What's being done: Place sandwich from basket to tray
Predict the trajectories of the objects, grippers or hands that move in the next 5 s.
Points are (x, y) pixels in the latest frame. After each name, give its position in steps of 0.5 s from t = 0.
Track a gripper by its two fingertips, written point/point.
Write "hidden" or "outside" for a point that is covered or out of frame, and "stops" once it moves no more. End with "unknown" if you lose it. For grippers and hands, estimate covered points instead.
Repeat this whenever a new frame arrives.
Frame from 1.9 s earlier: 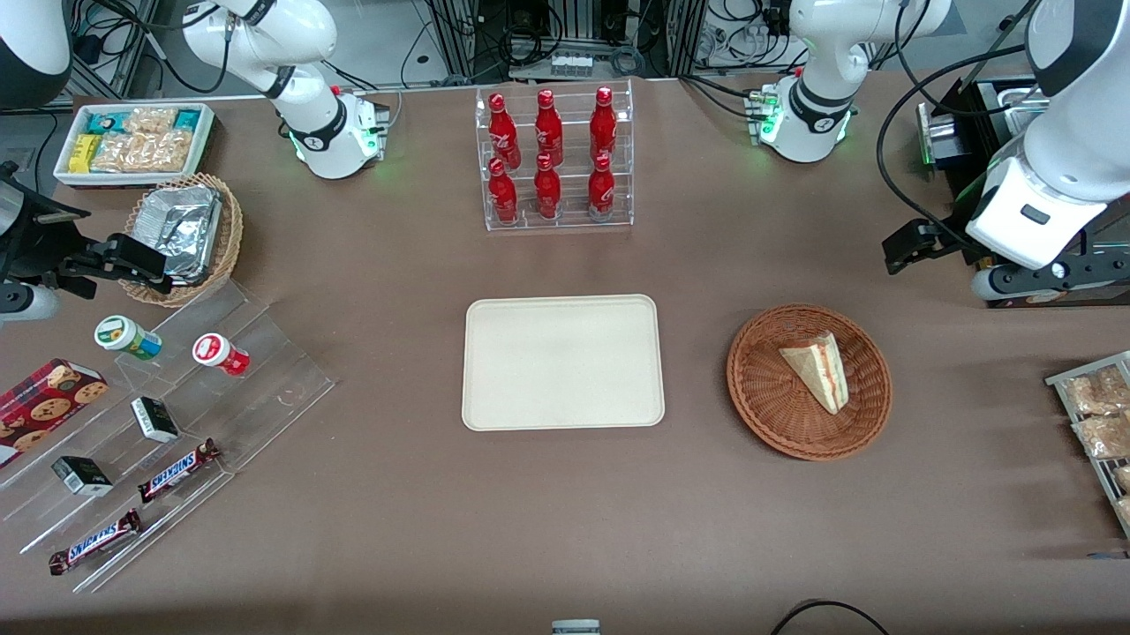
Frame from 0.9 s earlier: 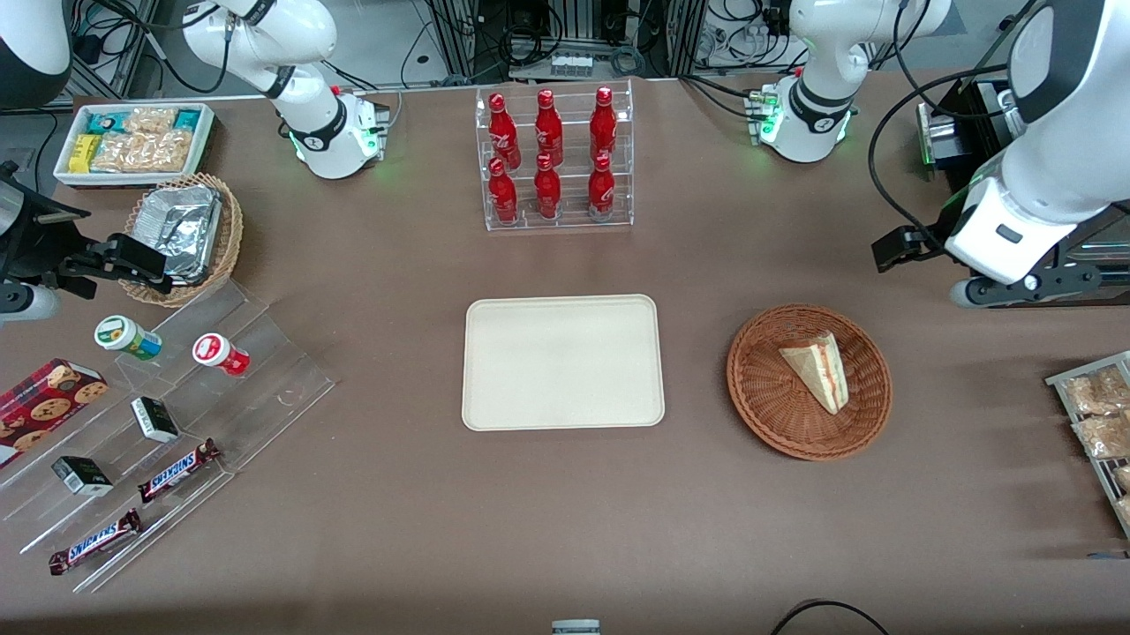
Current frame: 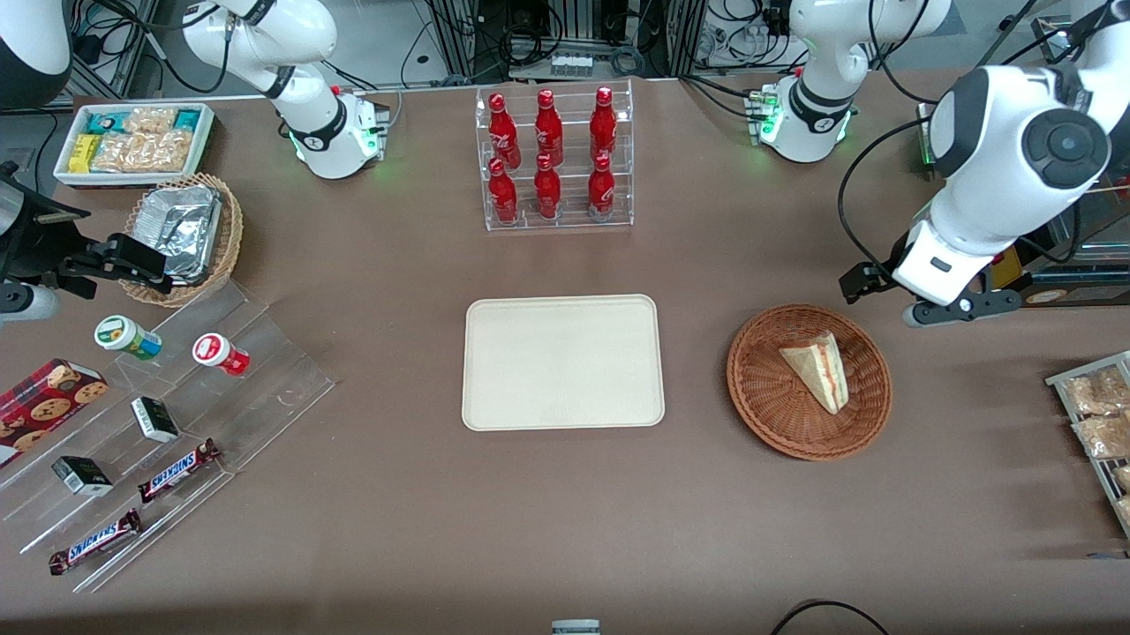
triangular sandwich: (817, 370) (817, 370) (817, 370) (817, 370) (817, 370) (817, 370) (817, 370) (817, 370) (818, 370) (821, 367) (835, 354)
gripper: (851, 298)/(909, 289) (839, 314)/(890, 299) (833, 323)/(882, 307) (823, 335)/(871, 319) (810, 343)/(857, 328) (805, 356)/(850, 342) (809, 361)/(851, 342) (802, 363)/(842, 342) (809, 357)/(825, 348) (818, 348)/(825, 345) (841, 332)/(850, 329)

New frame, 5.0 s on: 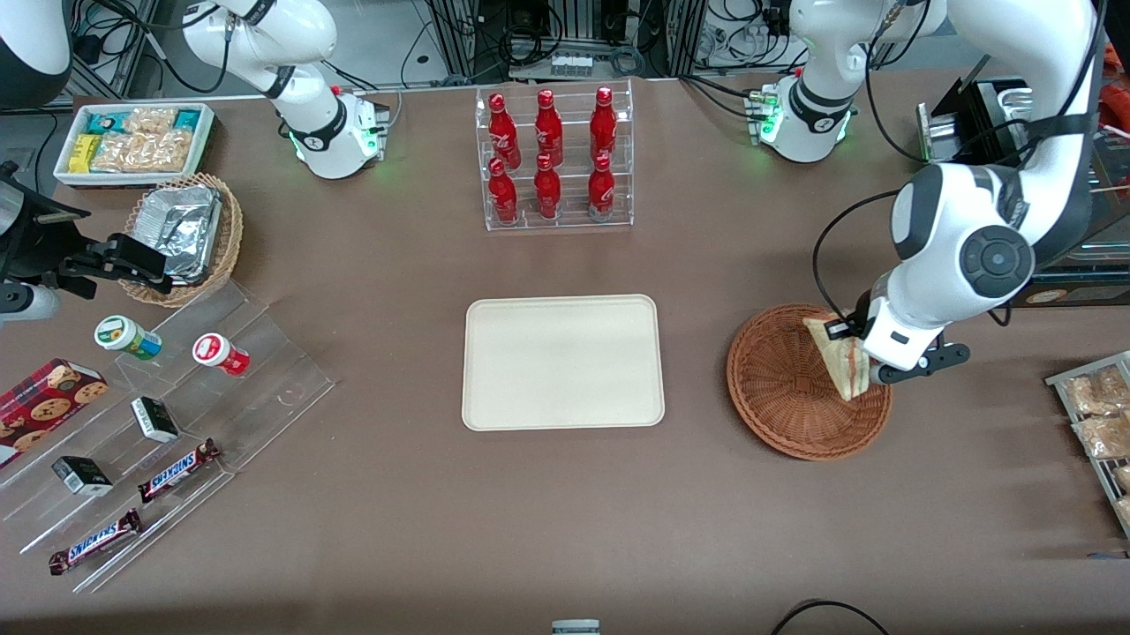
triangular sandwich: (840, 355) (789, 350) (740, 346) (703, 350) (666, 354) (631, 356) (610, 358) stops
gripper: (840, 333)/(848, 330) (800, 323)/(809, 322) (743, 316)/(752, 317) (692, 314)/(700, 315) (658, 324)/(666, 323) (627, 326)/(636, 326) (609, 332)/(617, 332) (606, 331)/(613, 332) (608, 339)/(616, 339) (603, 346)/(616, 345) (579, 345)/(623, 341)

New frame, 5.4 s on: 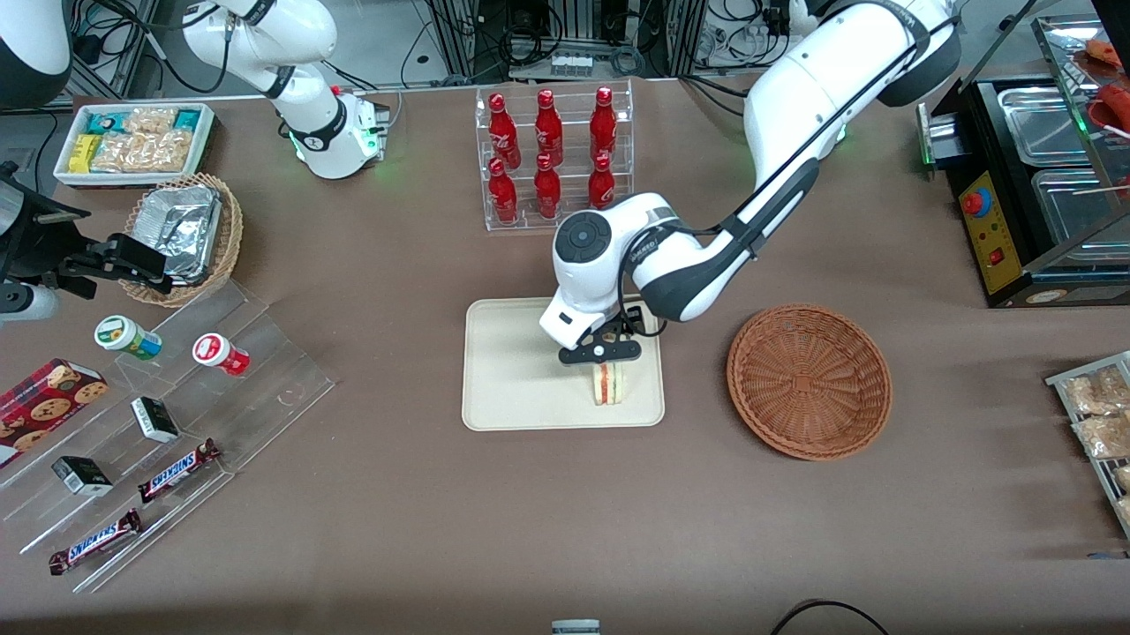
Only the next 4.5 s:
gripper: (578, 344)/(626, 338) (581, 313)/(633, 303) (606, 304)/(663, 292) (643, 298)/(704, 287) (711, 294)/(776, 289) (788, 289)/(856, 288) (825, 259)/(897, 257) (845, 246)/(915, 241) (884, 250)/(954, 240) (913, 245)/(983, 232)

